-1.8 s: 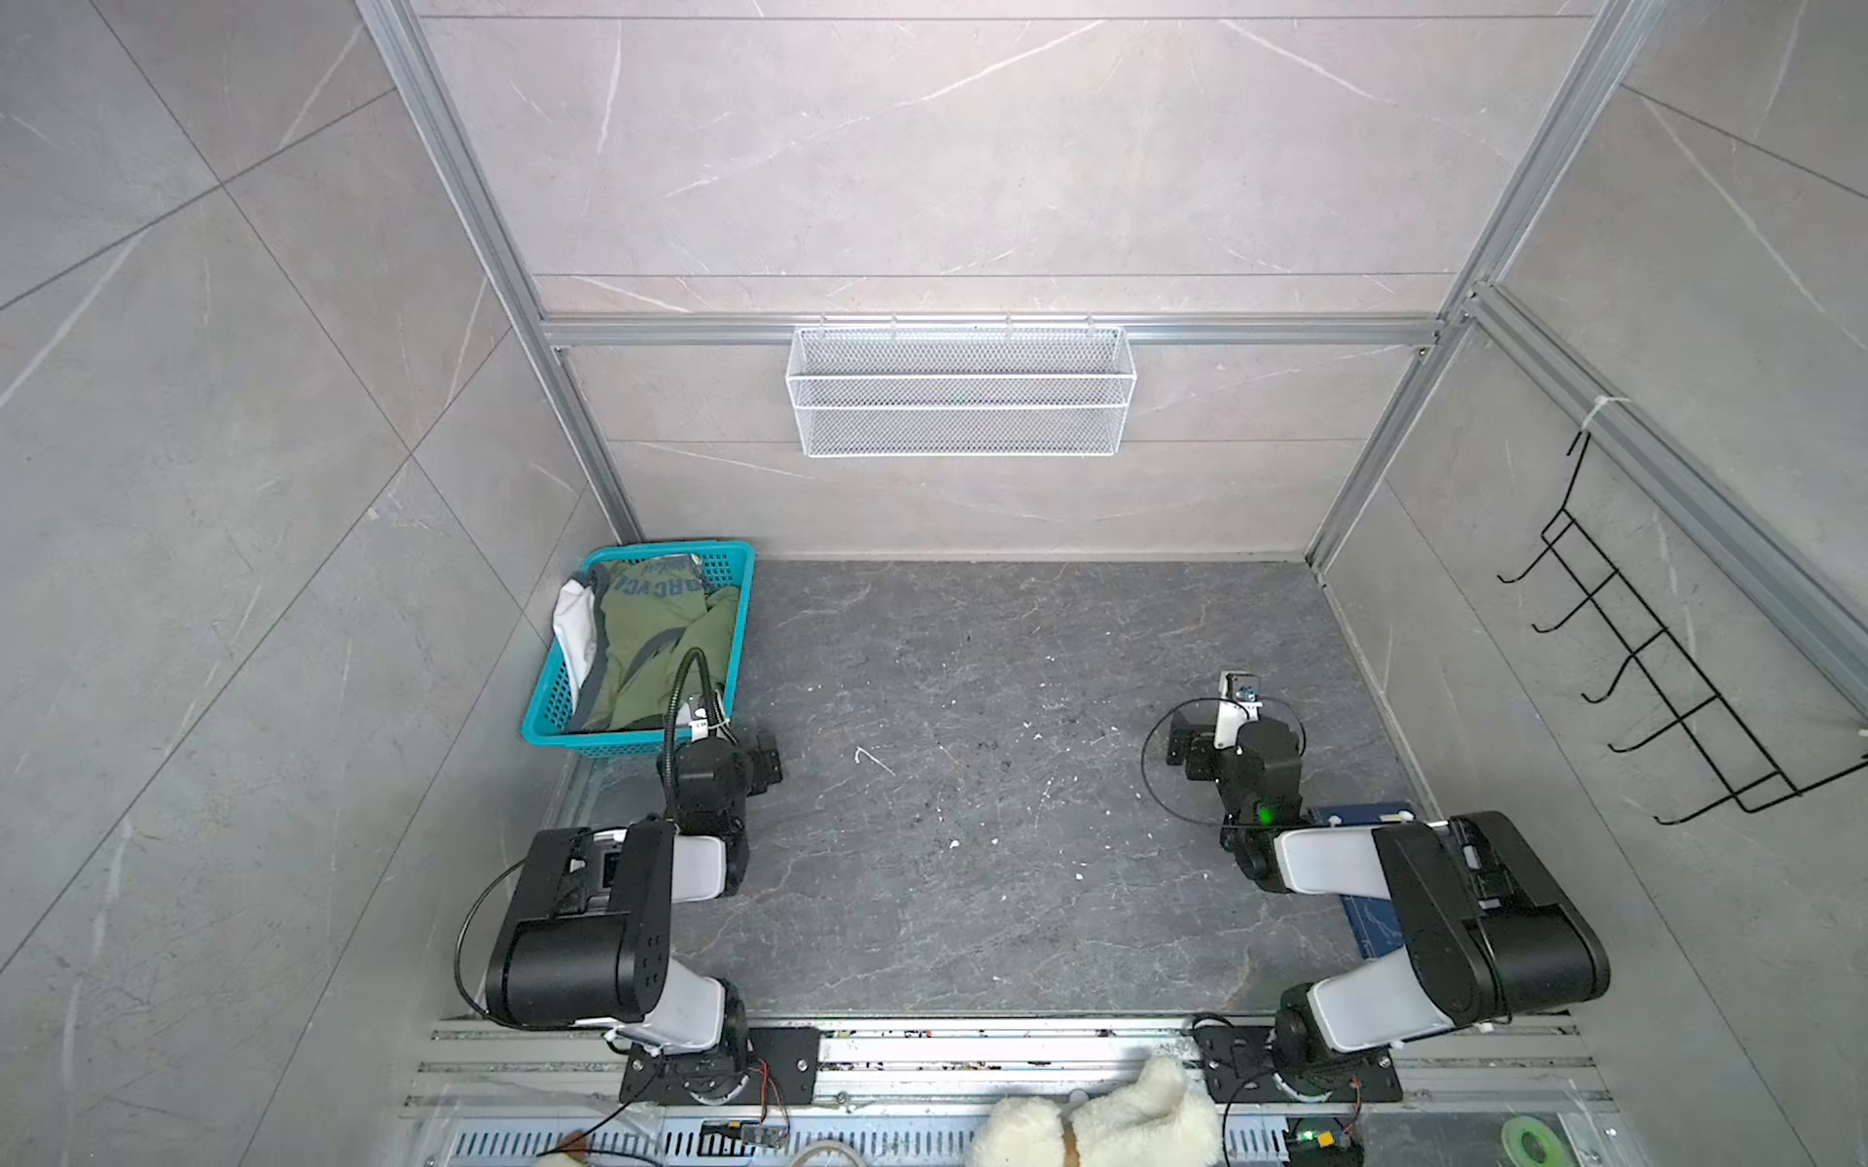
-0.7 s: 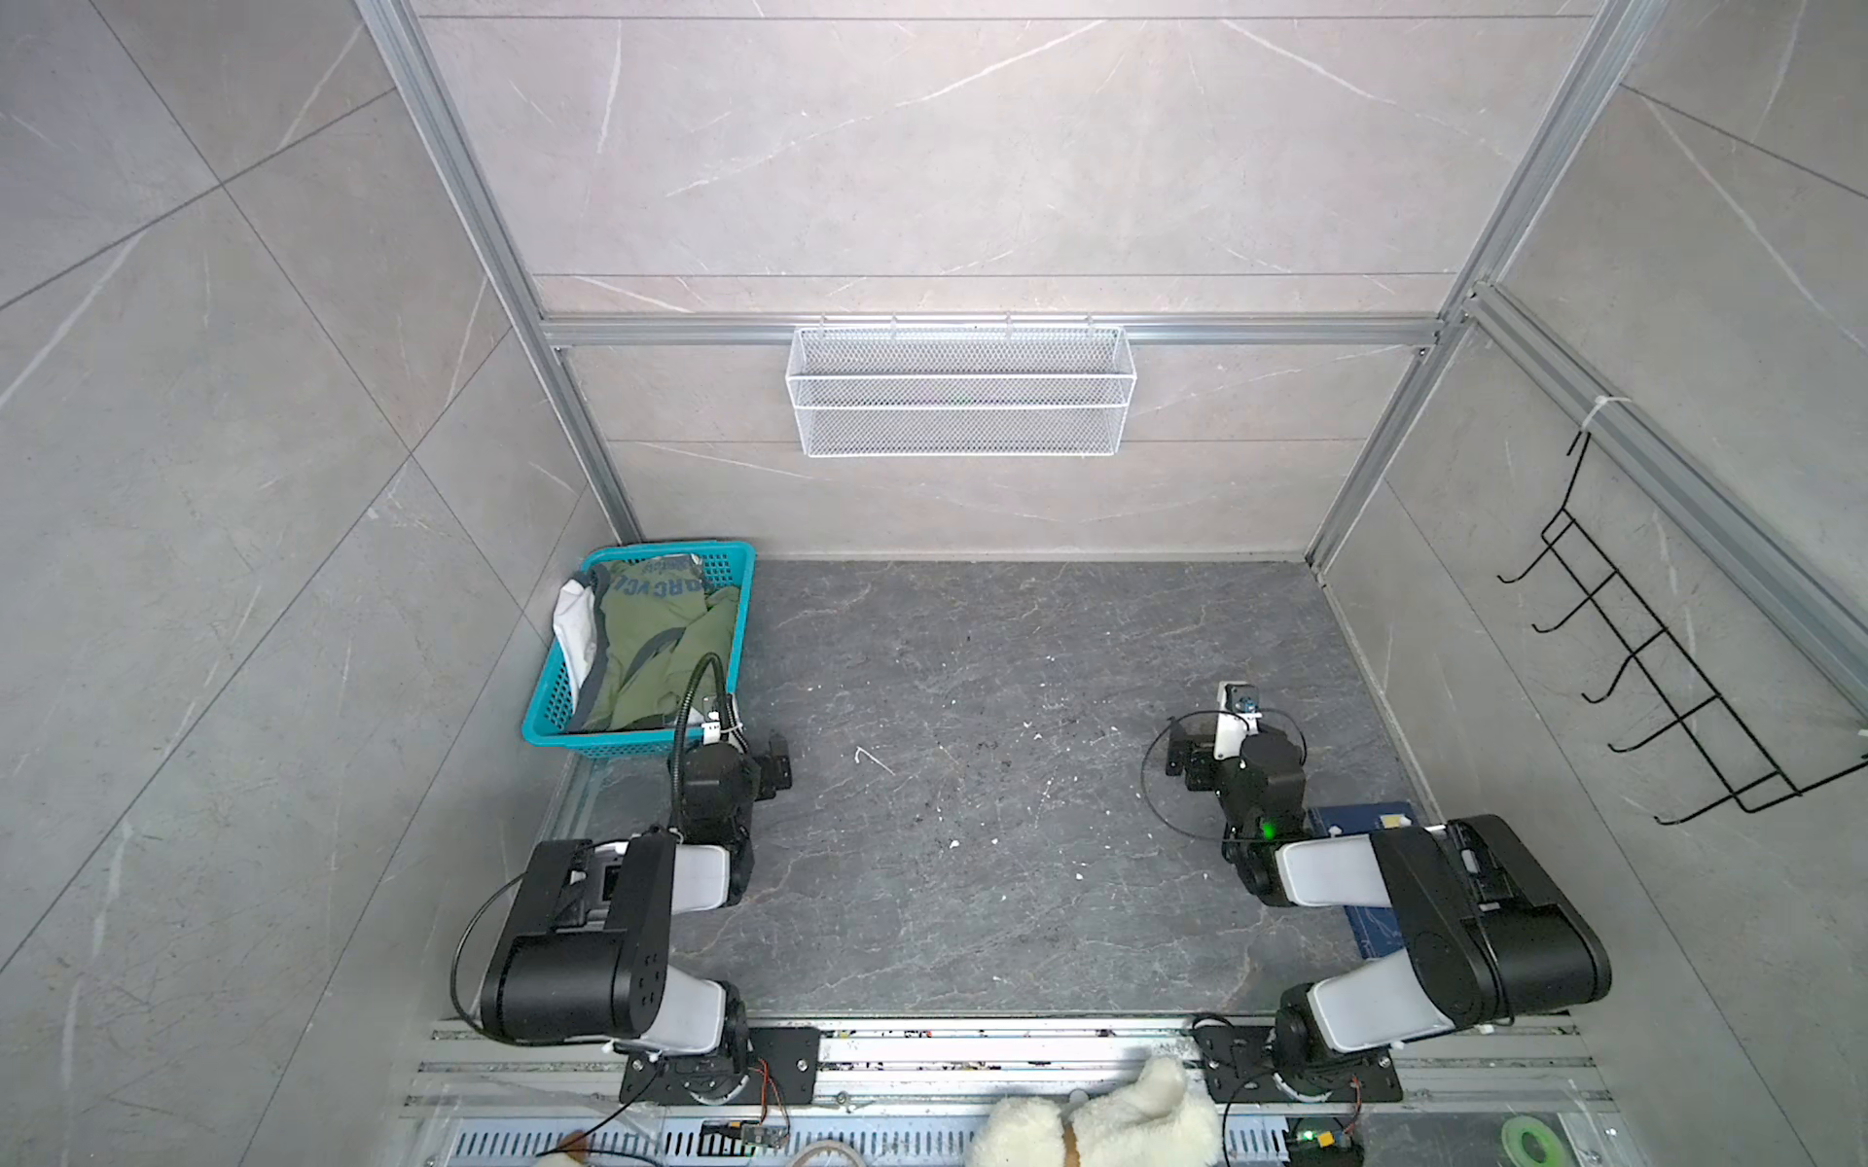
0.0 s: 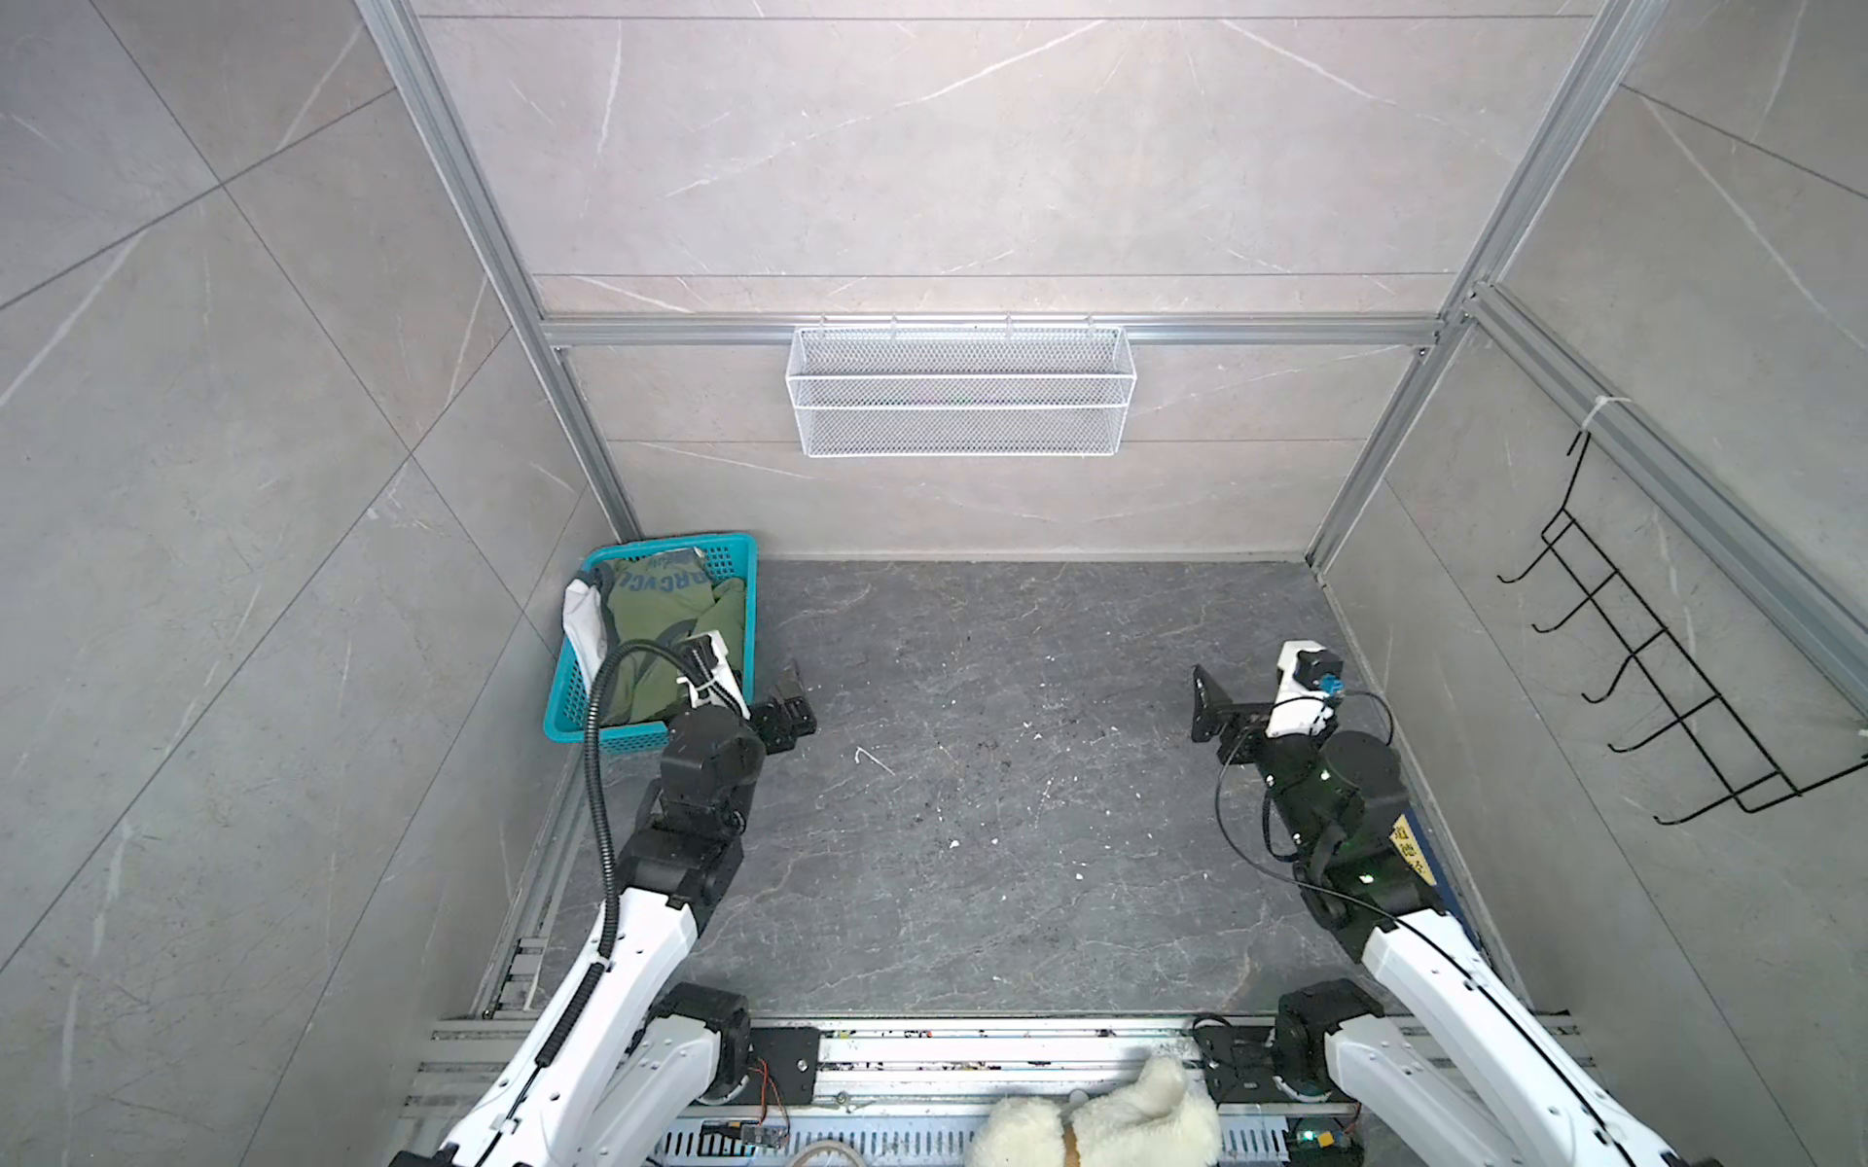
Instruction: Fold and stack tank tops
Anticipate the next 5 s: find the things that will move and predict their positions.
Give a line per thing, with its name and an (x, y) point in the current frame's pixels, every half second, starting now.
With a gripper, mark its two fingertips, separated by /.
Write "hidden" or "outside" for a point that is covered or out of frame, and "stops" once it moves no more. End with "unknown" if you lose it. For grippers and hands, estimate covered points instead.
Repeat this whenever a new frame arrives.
green tank top: (663, 636) (663, 636) (666, 639) (667, 637) (668, 634) (660, 607) (822, 662) (934, 732) stops
left gripper: (794, 662)/(806, 680) (765, 607)/(791, 648) (698, 604)/(724, 627) (692, 589)/(712, 606) (686, 573)/(700, 585) (660, 490)/(674, 502) (906, 543)/(919, 553) (1135, 677)/(1141, 697) (887, 694)/(914, 700) (861, 724)/(889, 725) (865, 718)/(888, 719)
right gripper: (1194, 668)/(1203, 668) (1246, 671)/(1258, 668) (1223, 709)/(1235, 709) (1218, 721)/(1230, 721) (1213, 733)/(1225, 733) (1205, 738)/(1217, 738) (1231, 734)/(1243, 734) (1278, 735)/(1290, 732) (1182, 759)/(1205, 741) (1143, 768)/(1164, 746) (1141, 767)/(1157, 749)

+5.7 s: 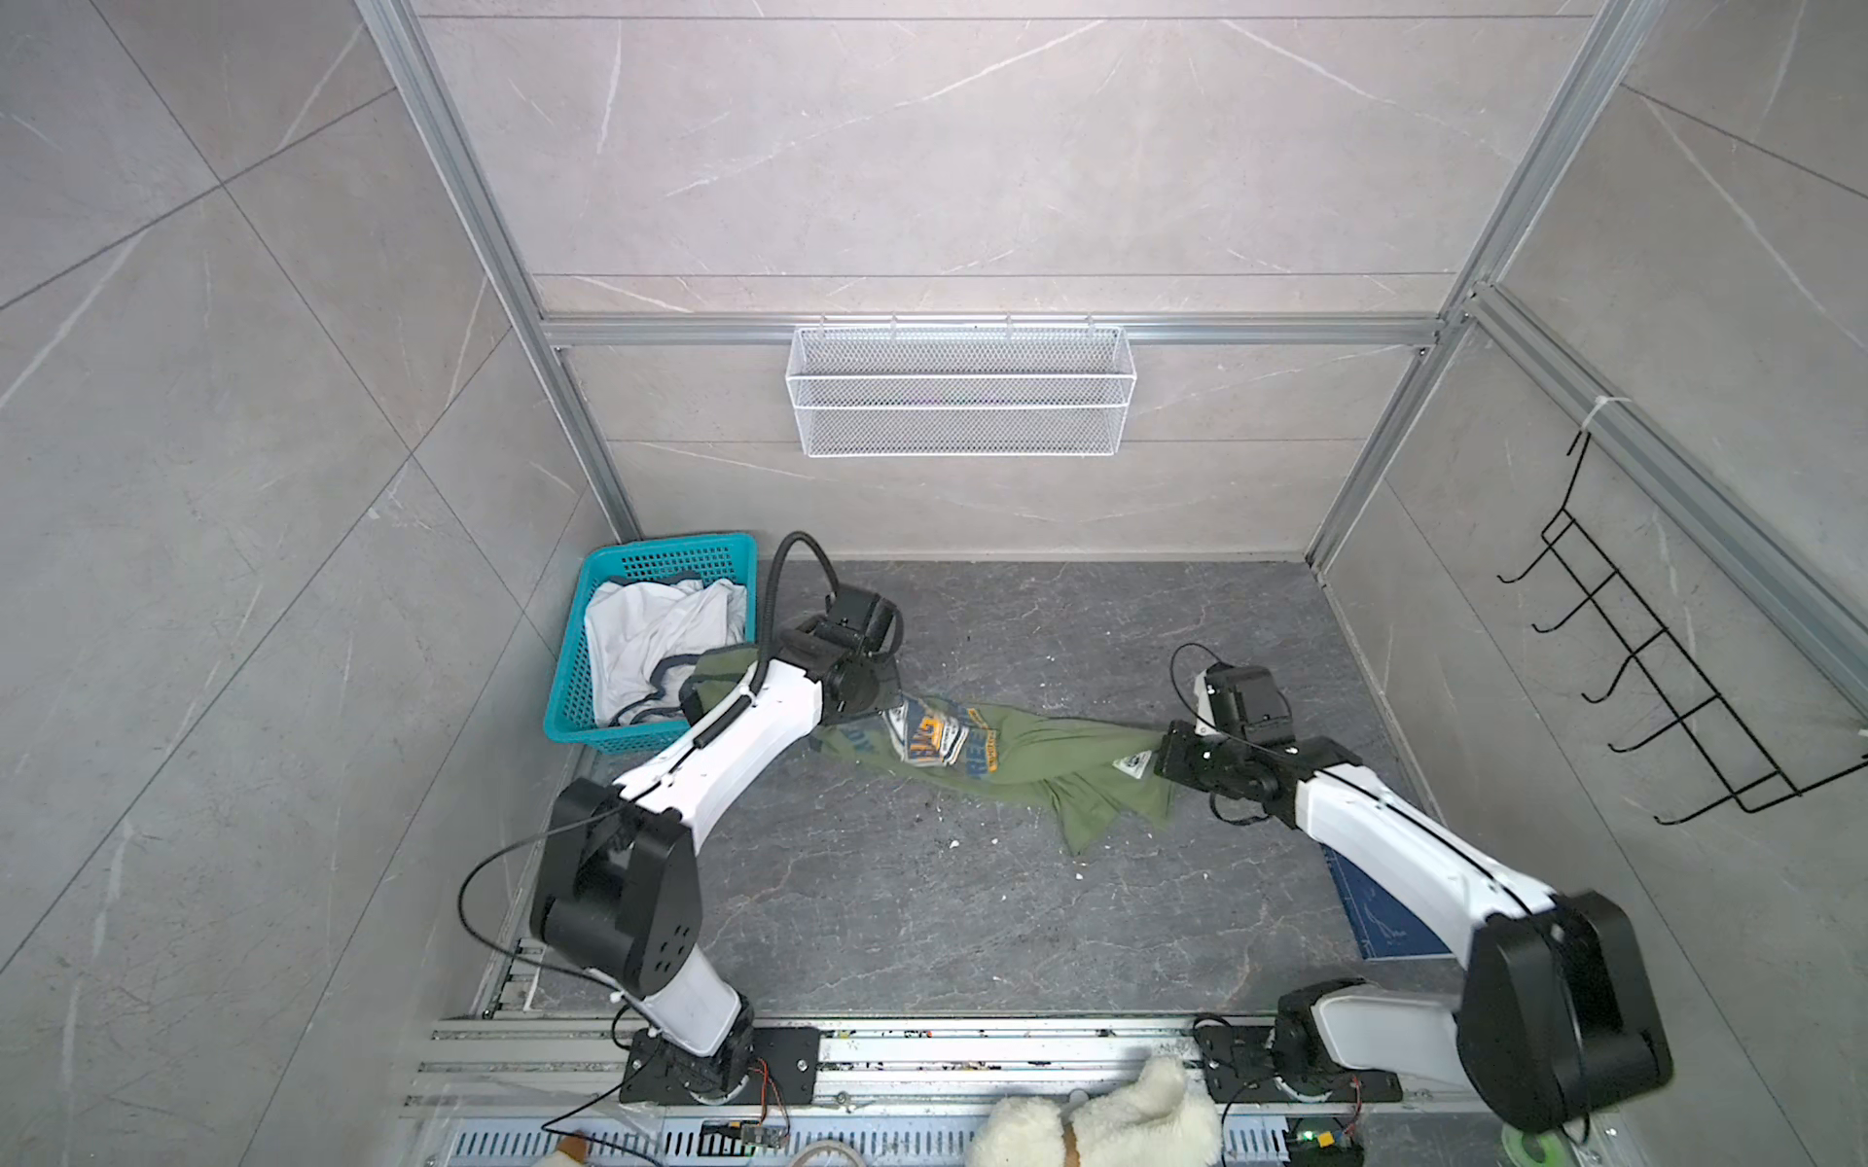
green tank top: (946, 744) (1033, 766) (1044, 799) (1033, 794) (1033, 794) (1033, 794) (1036, 793) (1039, 792) (1043, 791) (1052, 771) (1088, 740)
left gripper: (882, 697)/(893, 700) (911, 668)/(920, 675) (921, 686)/(932, 690) (935, 714)/(951, 716) (952, 764)/(971, 763) (968, 814)/(990, 810) (974, 824)/(995, 819) (972, 806)/(989, 802) (970, 789)/(983, 786) (920, 719)/(930, 723) (837, 669)/(846, 678)
right gripper: (1150, 761)/(1159, 753) (1242, 737)/(1250, 728) (1225, 727)/(1235, 712) (1188, 720)/(1200, 696) (1195, 734)/(1210, 707) (1203, 747)/(1219, 719) (1208, 745)/(1224, 719) (1212, 731)/(1224, 713) (1216, 717)/(1225, 706) (1259, 670)/(1268, 661) (1374, 623)/(1385, 615)

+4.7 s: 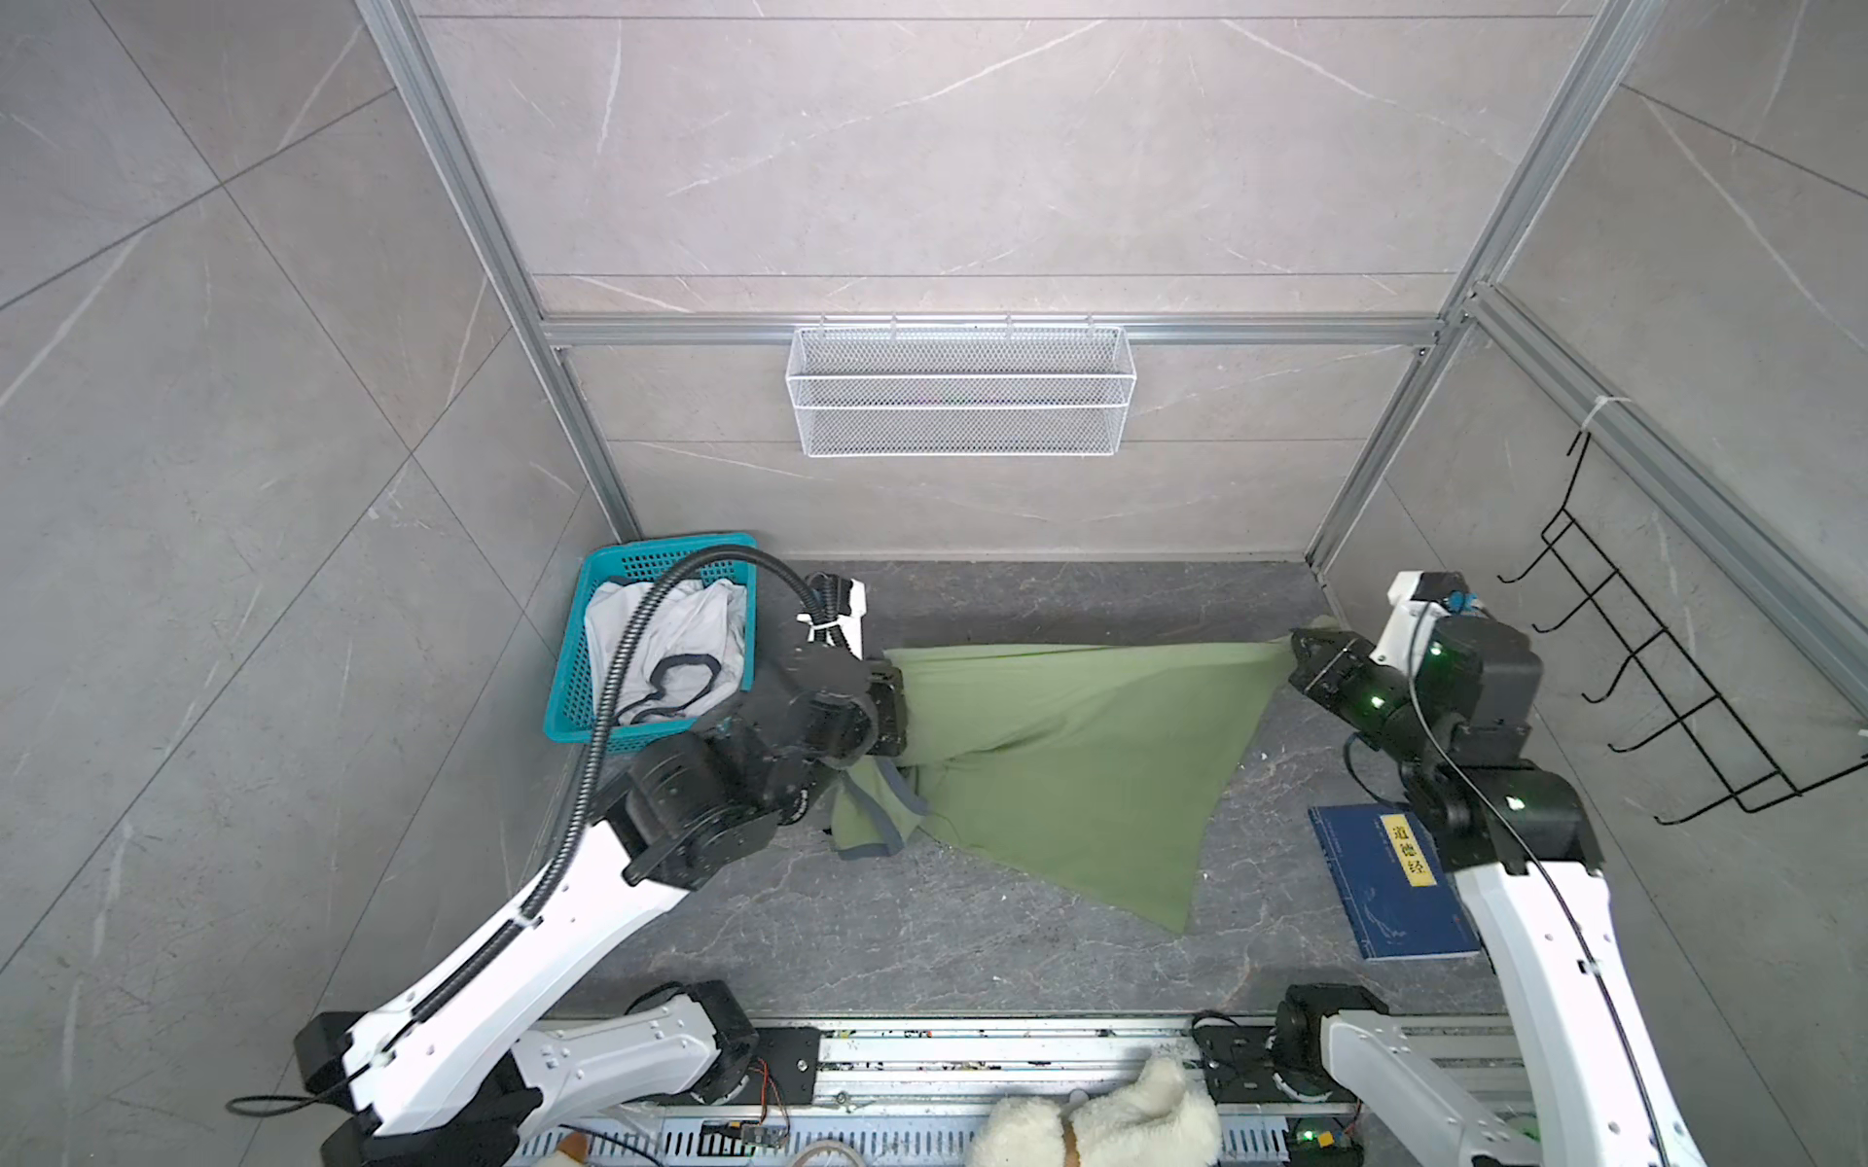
green tank top: (1057, 759) (1088, 753) (1075, 792) (1054, 805) (1054, 794) (1054, 796) (1054, 796) (1054, 796) (1030, 792) stops
left gripper: (887, 677)/(896, 686) (865, 653)/(873, 662) (943, 627)/(953, 634) (948, 655)/(960, 655) (951, 649)/(967, 649) (938, 722)/(967, 721) (967, 802)/(989, 797) (959, 791)/(971, 788) (847, 670)/(859, 669) (873, 687)/(896, 681) (868, 743)/(896, 728)
right gripper: (1287, 642)/(1296, 633) (1359, 620)/(1370, 611) (1277, 627)/(1286, 618) (1180, 665)/(1189, 656) (1187, 645)/(1198, 631) (1195, 688)/(1216, 658) (1195, 754)/(1219, 727) (1191, 776)/(1217, 747) (1188, 783)/(1215, 754) (1172, 769)/(1199, 738) (1085, 726)/(1109, 708)

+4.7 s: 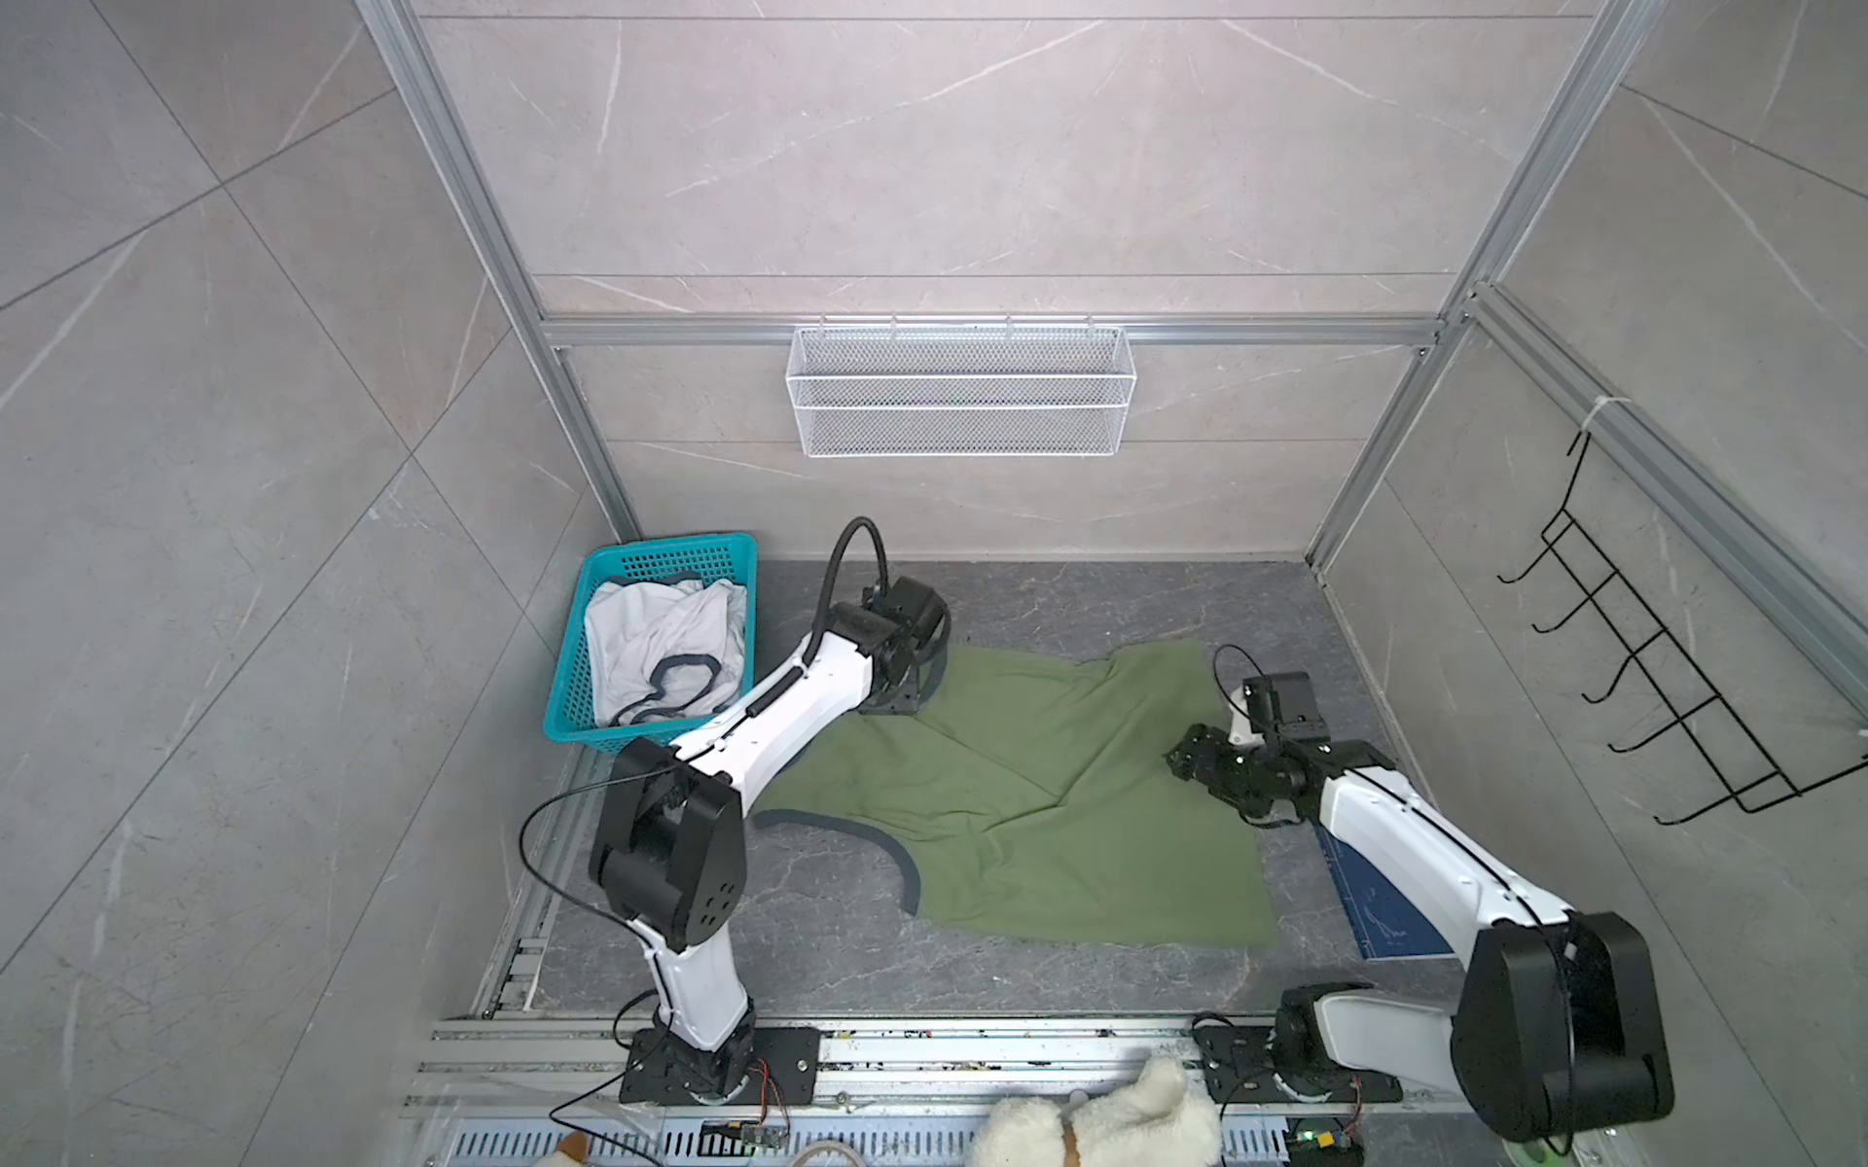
left gripper: (899, 709)/(928, 700) (847, 766)/(875, 747) (803, 811)/(830, 787) (797, 822)/(818, 807) (806, 823)/(817, 814) (814, 823)/(826, 814) (819, 820)/(831, 812) (822, 817)/(834, 809) (828, 810)/(842, 799) (916, 734)/(941, 726) (973, 694)/(996, 690)
right gripper: (1165, 761)/(1191, 729) (1032, 703)/(1055, 694) (922, 659)/(943, 667) (914, 668)/(937, 676) (922, 668)/(937, 674) (928, 656)/(940, 662) (940, 642)/(952, 648) (957, 625)/(968, 631) (970, 614)/(981, 620) (1065, 624)/(1083, 630) (1123, 628)/(1138, 636)

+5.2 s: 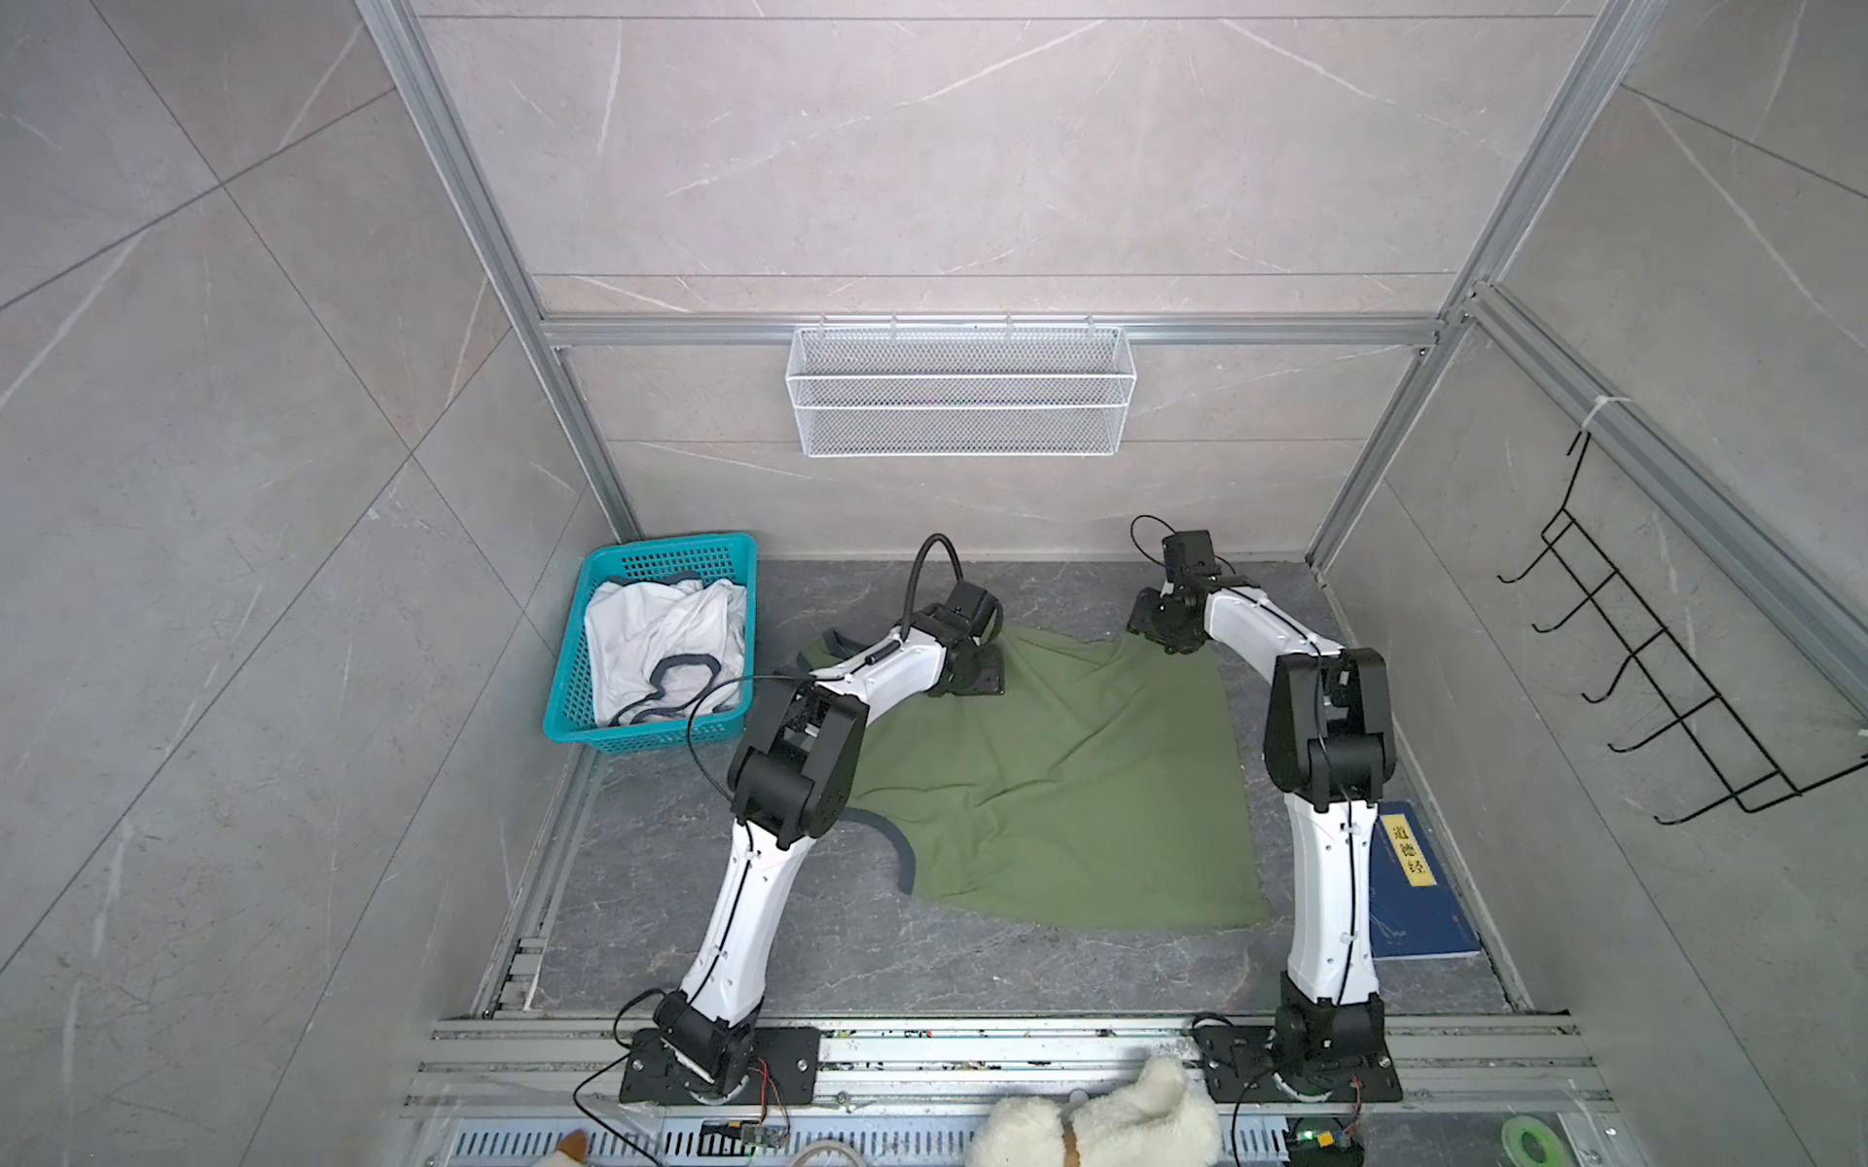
left gripper: (981, 691)/(1001, 689) (979, 675)/(998, 672) (978, 659)/(995, 656) (998, 651)/(1013, 648) (972, 630)/(986, 624) (956, 630)/(975, 620) (903, 680)/(927, 666) (826, 759)/(852, 741) (832, 791)/(849, 779) (845, 808)/(862, 795) (856, 696)/(883, 682)
right gripper: (1130, 627)/(1141, 636) (1144, 627)/(1156, 635) (1159, 627)/(1170, 633) (1162, 654)/(1173, 659) (1170, 639)/(1182, 645) (1167, 629)/(1190, 614) (1167, 691)/(1198, 662) (1167, 794)/(1200, 764) (1191, 811)/(1208, 796) (1206, 816)/(1226, 796) (1163, 791)/(1194, 759)

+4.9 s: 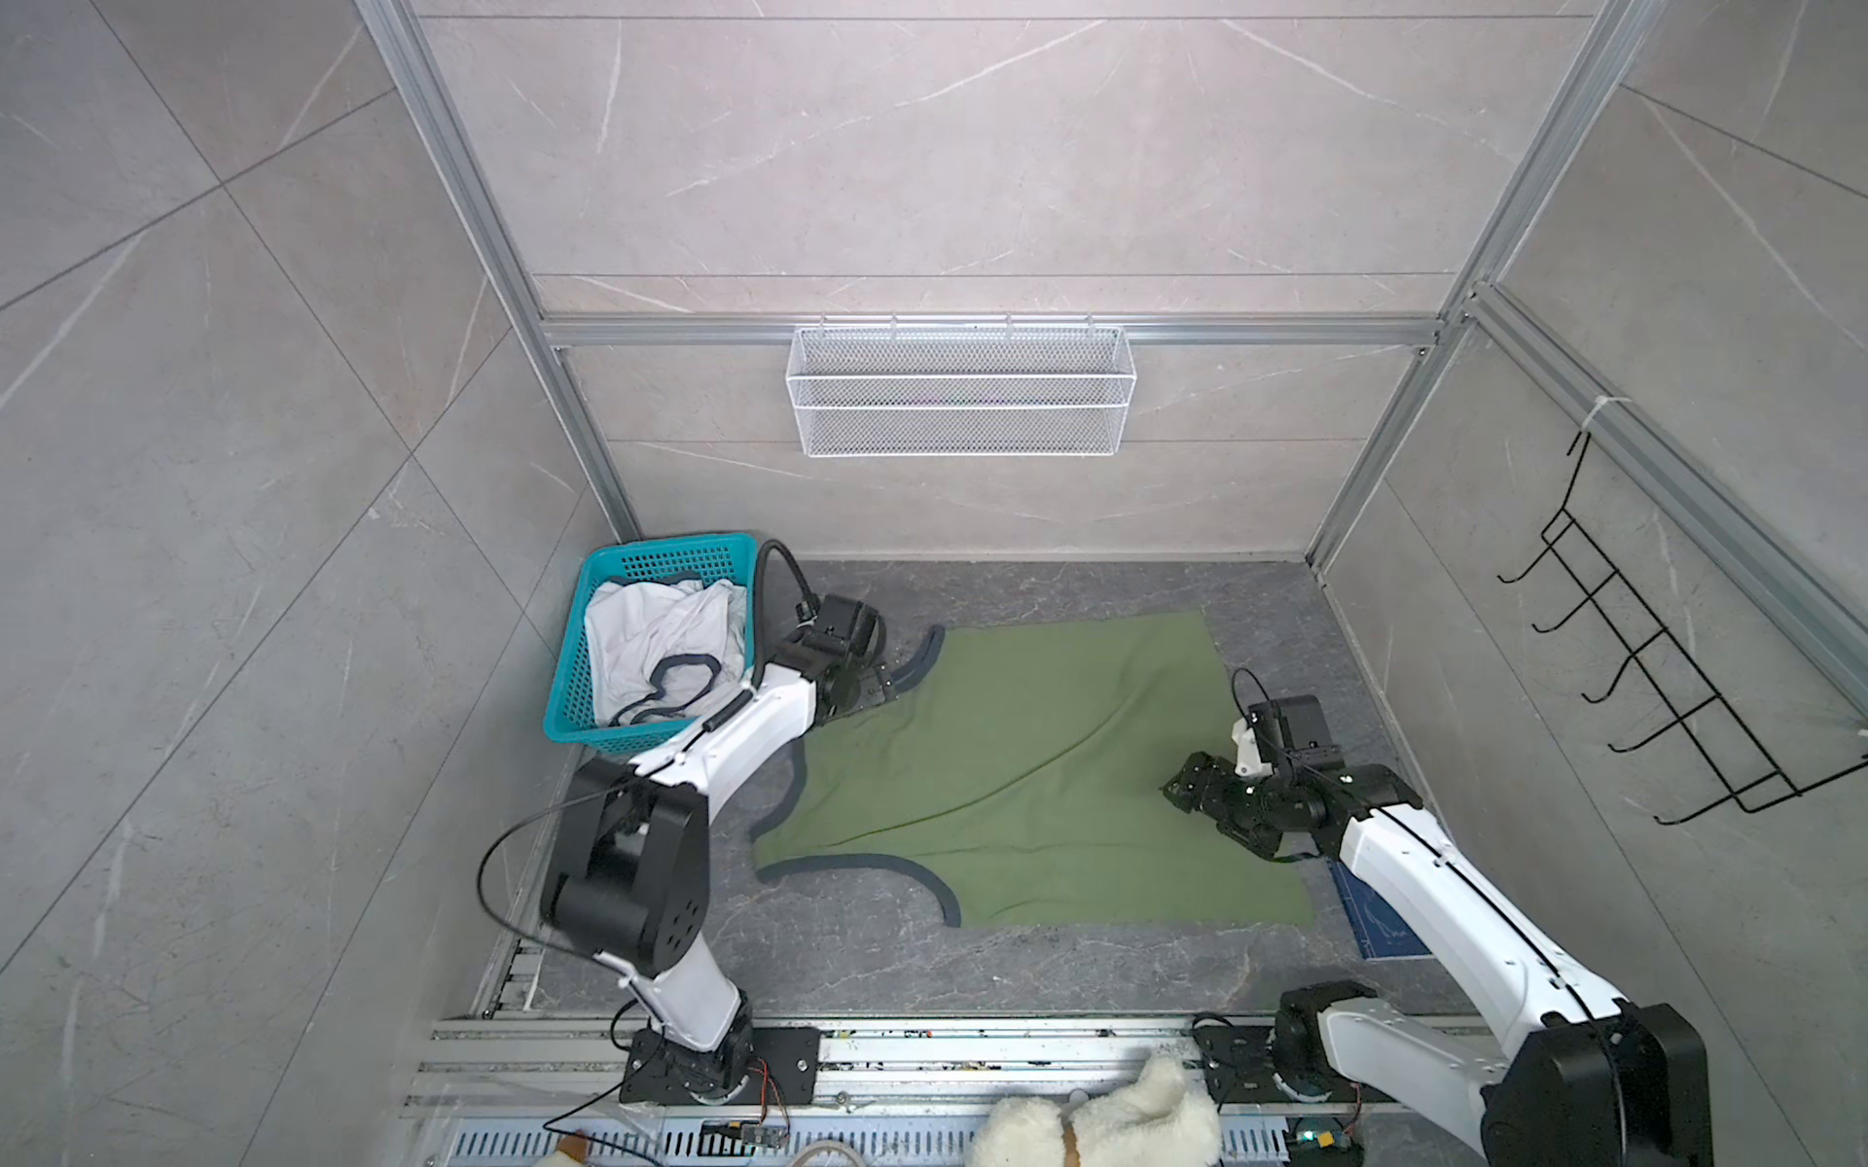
left gripper: (861, 700)/(887, 686) (838, 677)/(867, 668) (835, 689)/(864, 680) (829, 689)/(853, 680) (818, 683)/(833, 674) (809, 675)/(826, 663) (888, 654)/(912, 644) (930, 642)/(952, 634) stops
right gripper: (1162, 791)/(1194, 759) (1170, 794)/(1197, 759) (1173, 796)/(1197, 761) (1173, 796)/(1197, 761) (1173, 796)/(1197, 761) (1173, 796)/(1197, 761) (1173, 731)/(1197, 694) (1164, 667)/(1186, 635) (1152, 630)/(1171, 607) (1145, 629)/(1163, 608) (1156, 645)/(1173, 624)

